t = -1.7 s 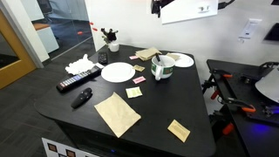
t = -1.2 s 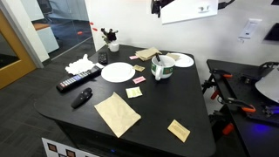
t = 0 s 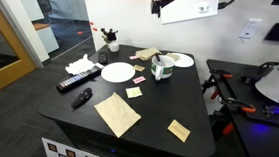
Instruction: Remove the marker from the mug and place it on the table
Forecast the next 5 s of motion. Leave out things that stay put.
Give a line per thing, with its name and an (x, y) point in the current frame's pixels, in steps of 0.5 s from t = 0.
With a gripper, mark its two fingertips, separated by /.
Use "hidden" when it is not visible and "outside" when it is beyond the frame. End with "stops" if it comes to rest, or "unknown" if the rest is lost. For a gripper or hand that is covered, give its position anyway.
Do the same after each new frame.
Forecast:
gripper: (181, 12)/(159, 16) (181, 12)/(159, 16) (173, 22)/(152, 24) (174, 37)/(155, 39) (176, 45)/(159, 48) (175, 48)/(161, 52) (172, 52)/(160, 57) (169, 57)/(162, 61) (166, 59)/(159, 62) (163, 61)/(159, 64) (160, 62)/(158, 64)

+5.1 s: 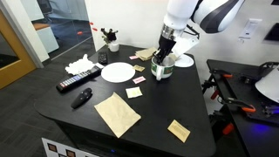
black and grey marker: (160, 64) (159, 54) (158, 42) (157, 47) (159, 57) (162, 66) (165, 75) (170, 80) (174, 83) (170, 90) (166, 100)
gripper: (160, 62)/(158, 63) (158, 52)/(156, 53) (159, 38)/(156, 39) (155, 43)/(153, 45) (158, 61)/(157, 63) (159, 63)/(157, 65) (162, 73)/(162, 75) (168, 80)/(168, 83) (171, 80)/(172, 83) (166, 89)/(167, 92) (162, 99)/(162, 102)

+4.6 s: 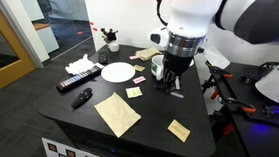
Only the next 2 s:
black and grey marker: (169, 92) (165, 101) (162, 107) (161, 109) (161, 109)
gripper: (165, 91)/(166, 94) (161, 100)/(162, 103) (157, 96)/(160, 108) (155, 77)/(158, 98) (163, 55)/(168, 75)

